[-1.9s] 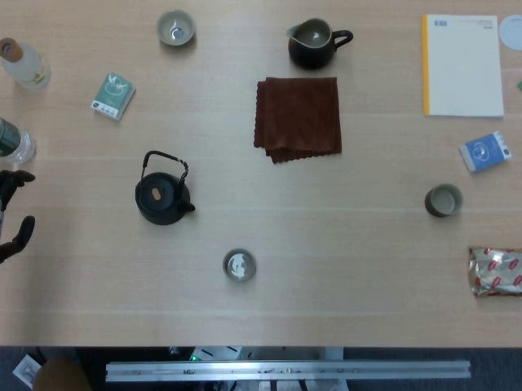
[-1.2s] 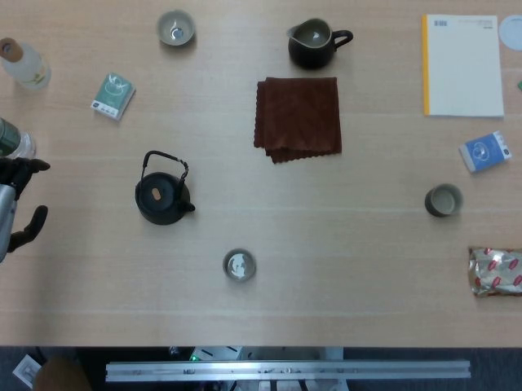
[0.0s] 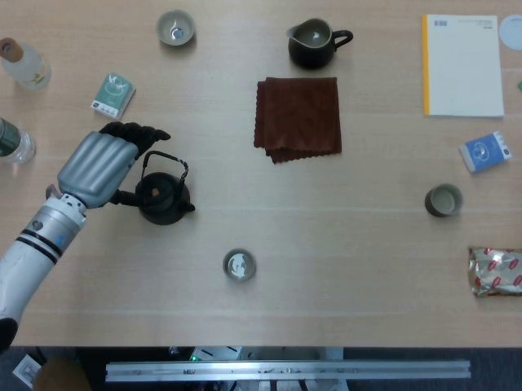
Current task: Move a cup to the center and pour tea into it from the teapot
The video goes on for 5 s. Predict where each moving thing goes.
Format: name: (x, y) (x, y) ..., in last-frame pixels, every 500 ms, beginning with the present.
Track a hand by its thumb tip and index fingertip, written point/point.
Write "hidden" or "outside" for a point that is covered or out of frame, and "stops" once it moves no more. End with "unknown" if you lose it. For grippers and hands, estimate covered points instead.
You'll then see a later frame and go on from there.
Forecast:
black teapot with wire handle: (163, 194) (163, 194) (163, 194) (162, 198) (161, 200) stops
left robot hand: (167, 193)/(169, 137) (194, 170)/(183, 138) (200, 175)/(182, 155) (197, 174)/(173, 167) (161, 195)/(143, 177) (159, 217)/(135, 190) (174, 240)/(152, 204) (174, 247)/(151, 213) (170, 250)/(148, 223) stops

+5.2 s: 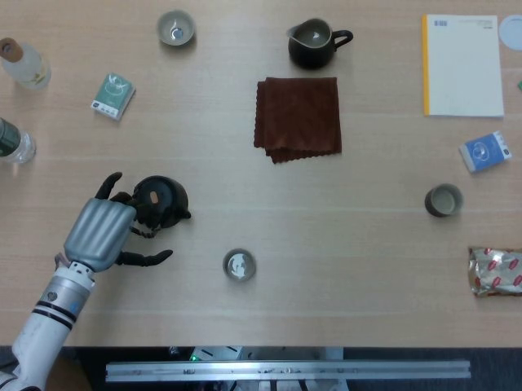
black teapot with wire handle: (159, 204) (159, 204) (159, 204) (158, 209) (159, 215) (153, 224) (153, 217) (144, 207) (139, 202) (135, 201) (128, 197)
left robot hand: (170, 253)/(151, 226) (173, 255)/(153, 228) (171, 260)/(150, 236) (176, 255)/(150, 234) (184, 246)/(151, 225) (163, 223)/(146, 212) (148, 207)/(138, 197) (147, 192)/(133, 187) (149, 183)/(130, 182) (138, 181)/(126, 180) (134, 178)/(123, 177)
right robot hand: outside outside outside outside outside outside outside outside outside (511, 200)/(498, 149) (503, 205)/(484, 156)

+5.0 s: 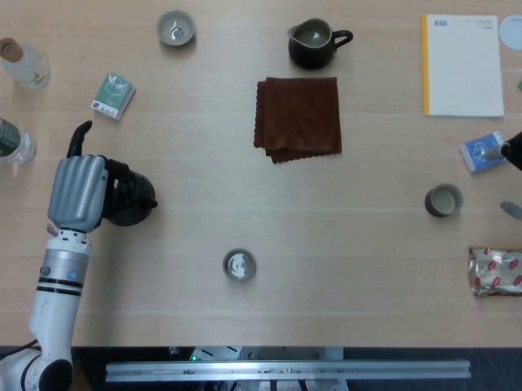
black teapot with wire handle: (128, 197) (125, 192) (121, 191) (118, 193) (115, 193) (112, 194) (110, 193) (106, 191) (103, 189) (101, 189) (98, 190)
small dark teacup: (444, 200) (444, 200) (444, 200) (444, 200) (444, 200) (442, 199) (432, 200) (404, 196) (360, 188) (313, 188) (271, 196)
left robot hand: (134, 178)/(123, 177) (130, 172)/(120, 173) (127, 172)/(115, 171) (124, 173)/(112, 173) (118, 173)/(106, 173) (114, 173)/(103, 173) (111, 173)/(99, 173) (107, 171)/(94, 172) (104, 169)/(91, 170) (102, 168)/(89, 169) (100, 170)/(87, 171)
right robot hand: (503, 205)/(484, 156) (483, 212)/(457, 164) (467, 214)/(438, 170) (466, 224)/(437, 185) (458, 220)/(432, 183) (451, 215)/(429, 183) (442, 216)/(420, 185) (415, 211)/(393, 179) (373, 202)/(347, 171) (327, 201)/(298, 171) (285, 208)/(254, 182)

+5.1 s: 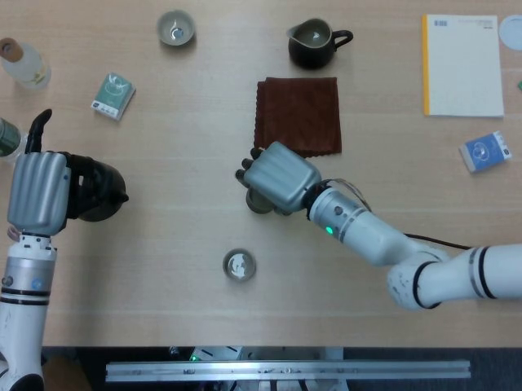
black teapot with wire handle: (98, 191) (95, 191) (92, 191) (91, 191) (91, 192) (92, 192) (95, 191) (109, 186) (127, 176) (144, 169) (156, 168)
small dark teacup: (263, 197) (232, 200) (229, 192) (222, 191) (219, 192) stops
left robot hand: (99, 170)/(86, 171) (97, 170)/(84, 171) (94, 170)/(82, 171) (93, 171)/(80, 171) (93, 172)/(80, 173) (94, 172)/(82, 173) (98, 170)/(86, 170) (121, 168)/(108, 165) (147, 160)/(133, 155) (167, 155)/(156, 149) (183, 155)/(173, 149)
right robot hand: (277, 209)/(245, 184) (245, 212)/(214, 188) (241, 204)/(210, 181) (234, 203)/(203, 179) (232, 205)/(195, 179) (244, 192)/(197, 155) (272, 158)/(219, 102) (389, 123)/(352, 61) (467, 115)/(438, 48) (501, 117)/(477, 47) (516, 117)/(499, 47)

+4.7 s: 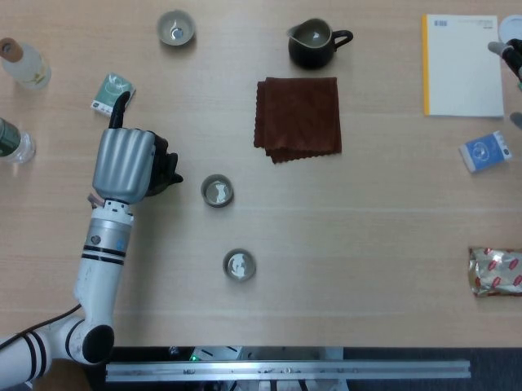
black teapot with wire handle: (149, 169) (160, 167) (168, 165) (168, 163) (169, 161) (167, 158) (167, 157) (169, 160) (173, 163) (151, 166) (139, 172)
left robot hand: (174, 155)/(163, 148) (190, 155)/(180, 149) (201, 155)/(192, 150) (207, 158)/(198, 154) (211, 162)/(202, 158) (210, 161)/(201, 157) (209, 160)/(201, 156) (207, 158)/(198, 154) (200, 151)/(188, 145) (168, 148)/(154, 143) (153, 153)/(138, 148)
right robot hand: (512, 116)/(490, 46) (518, 118)/(504, 47) (520, 119)/(517, 48) outside outside outside outside outside outside outside outside

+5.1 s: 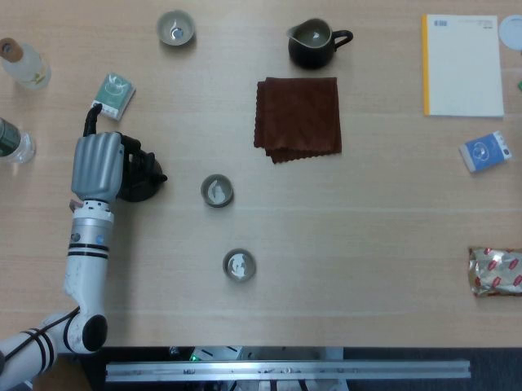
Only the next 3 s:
left robot hand: (152, 154)/(136, 150) (150, 156)/(135, 152) (150, 156)/(135, 151) (161, 151)/(136, 150) (153, 150)/(143, 135) (123, 171)/(118, 128) (82, 180)/(78, 152)

